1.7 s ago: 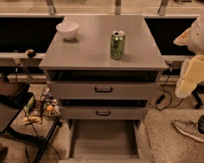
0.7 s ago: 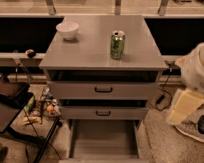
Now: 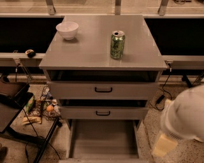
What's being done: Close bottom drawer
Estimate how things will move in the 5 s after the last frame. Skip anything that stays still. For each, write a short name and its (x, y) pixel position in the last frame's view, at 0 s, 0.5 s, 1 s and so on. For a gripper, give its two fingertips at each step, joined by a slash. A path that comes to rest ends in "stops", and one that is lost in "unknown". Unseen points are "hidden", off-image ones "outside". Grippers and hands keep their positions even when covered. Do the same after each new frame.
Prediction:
white robot gripper with yellow fingers: (167, 101)/(157, 154) (164, 114)/(154, 161) outside outside outside outside outside outside outside outside outside

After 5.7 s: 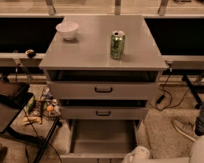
gray drawer with black handle: (104, 139) (104, 138) (104, 136) (104, 134) (104, 130) (104, 127) (104, 125) stops
white robot gripper with yellow fingers: (130, 156)/(123, 162) (128, 153)/(121, 159) (126, 150)/(118, 156) (124, 146)/(117, 152) (125, 138)/(118, 144) (125, 131)/(119, 137) (125, 128)/(120, 134) (124, 128)/(119, 136) (124, 128)/(116, 139) (125, 127)/(115, 144) (126, 128)/(115, 145)

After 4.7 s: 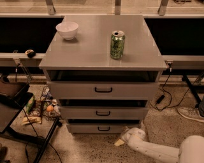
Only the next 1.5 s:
white robot gripper with yellow fingers: (126, 127)/(115, 145) (126, 127)/(115, 144) (126, 126)/(117, 140) (142, 141)/(136, 150)

